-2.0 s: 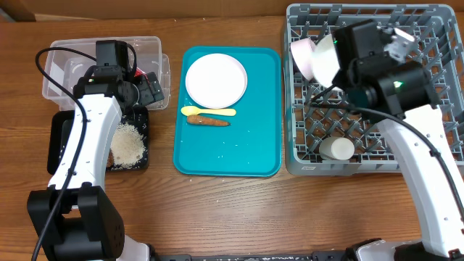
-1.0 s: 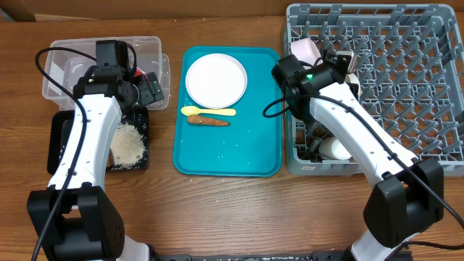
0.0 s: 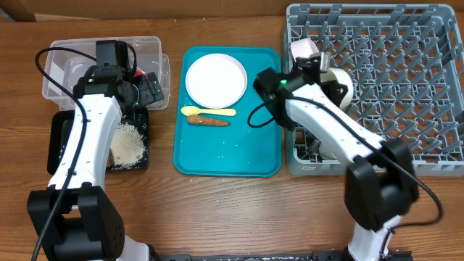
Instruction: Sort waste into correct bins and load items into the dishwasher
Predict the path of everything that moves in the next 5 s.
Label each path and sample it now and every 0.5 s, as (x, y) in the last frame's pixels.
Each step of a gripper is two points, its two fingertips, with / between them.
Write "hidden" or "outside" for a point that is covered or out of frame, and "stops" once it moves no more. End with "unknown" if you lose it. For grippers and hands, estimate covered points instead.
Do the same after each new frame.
white bowl: (336, 88) (329, 90) (319, 100) (314, 107) stops
pale pink plate: (216, 80) (216, 80) (216, 80) (216, 80) (216, 80) (216, 80) (217, 82) (221, 85) (237, 77) (284, 23) (314, 24)
robot's right gripper: (349, 90)/(349, 90) (345, 94)/(346, 94) (323, 112)/(335, 108) (299, 96)/(323, 92) (232, 67)/(260, 70) (246, 84)/(264, 89) (242, 95)/(253, 98) (250, 99)/(250, 99) (265, 85)/(265, 85) (333, 24)/(333, 24) (393, 27)/(393, 27)

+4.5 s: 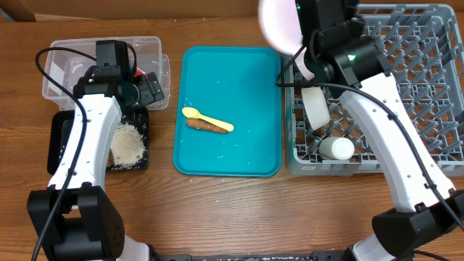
pale pink plate: (287, 20) (315, 24) (344, 29) (357, 34) (351, 40) (348, 46) stops
carrot: (206, 126) (206, 126) (206, 126) (206, 126) (206, 126) (206, 126) (206, 126) (206, 126) (206, 126) (203, 131) (200, 134)
robot's right gripper: (340, 22)/(341, 22) (394, 29)/(395, 29) (386, 45)/(386, 45) (374, 51)/(383, 53) (350, 46)/(382, 52) (266, 60)/(302, 53) (216, 112)/(241, 100) (206, 127)/(226, 116) (196, 136)/(214, 124) (195, 141)/(211, 130) (193, 158)/(208, 149)

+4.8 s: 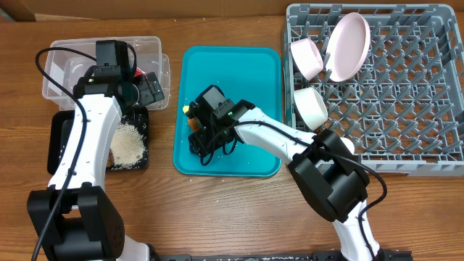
yellow spoon: (208, 118) (209, 117) (209, 117) (208, 119) (207, 122) (207, 121) (207, 120) (208, 119) (208, 120) (234, 105) (320, 93)
robot's right gripper: (194, 152)/(209, 142) (203, 128)/(220, 120) (214, 109)/(230, 97) (219, 120)/(226, 114) (221, 123)/(221, 123) (208, 119)/(222, 110) (204, 113)/(217, 108) (204, 107)/(212, 106) (205, 109)/(205, 109) (232, 98)/(232, 98) (355, 64)/(355, 64)

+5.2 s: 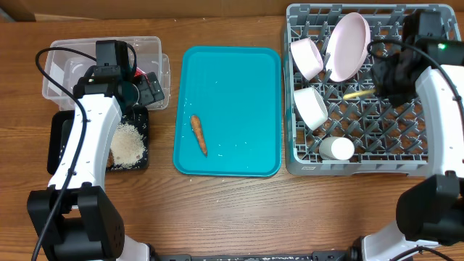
yellow spoon: (366, 93) (356, 124) stops
carrot: (199, 135) (199, 135) (199, 135) (199, 135) hidden hidden (104, 141) (100, 142) stops
robot's left gripper: (123, 104)/(156, 91) (131, 105)/(161, 93) (197, 129)/(218, 124) (196, 141)/(212, 137) (179, 109)/(181, 109) (93, 147)/(94, 145) (96, 142)/(99, 126) (123, 76)/(145, 59) (116, 80)/(140, 61) stops
robot's right gripper: (379, 90)/(379, 90) (374, 94)/(386, 112) (382, 80)/(411, 109) (381, 83)/(411, 111) (380, 83)/(412, 111) (380, 83)/(412, 111) (379, 84)/(412, 112) (391, 91)/(436, 109) (407, 149)/(457, 166) (353, 130)/(391, 129) (333, 147)/(366, 146)

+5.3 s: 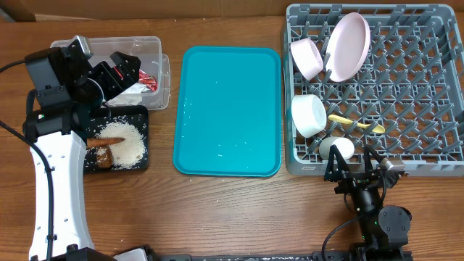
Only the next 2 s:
robot's left gripper: (113, 80)/(138, 61) (136, 123)/(168, 114) (116, 153)/(154, 148) (118, 156)/(156, 152) (118, 156)/(156, 152)

